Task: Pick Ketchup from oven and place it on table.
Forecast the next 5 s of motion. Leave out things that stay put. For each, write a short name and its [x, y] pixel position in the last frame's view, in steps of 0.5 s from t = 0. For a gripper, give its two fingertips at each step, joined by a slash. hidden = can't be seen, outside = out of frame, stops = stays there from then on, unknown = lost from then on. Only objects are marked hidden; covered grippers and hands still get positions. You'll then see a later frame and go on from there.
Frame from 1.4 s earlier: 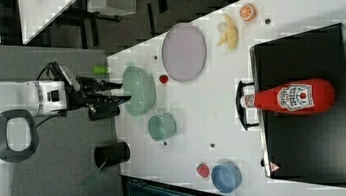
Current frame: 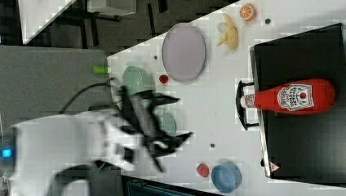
red ketchup bottle: [293, 97] [291, 100] [290, 103] [288, 105] [288, 104] [288, 103] [246, 98] [187, 91] [138, 88] [139, 97] [170, 105]
black robot gripper: [180, 99]/[193, 133] [213, 97]/[223, 129] [247, 94]/[253, 124] [277, 92]/[280, 120] [278, 91]/[281, 119] [279, 89]/[282, 117] [237, 85]/[244, 112] [179, 79]/[191, 106] [131, 77]/[147, 101] [137, 89]/[149, 104] [168, 98]/[179, 112]

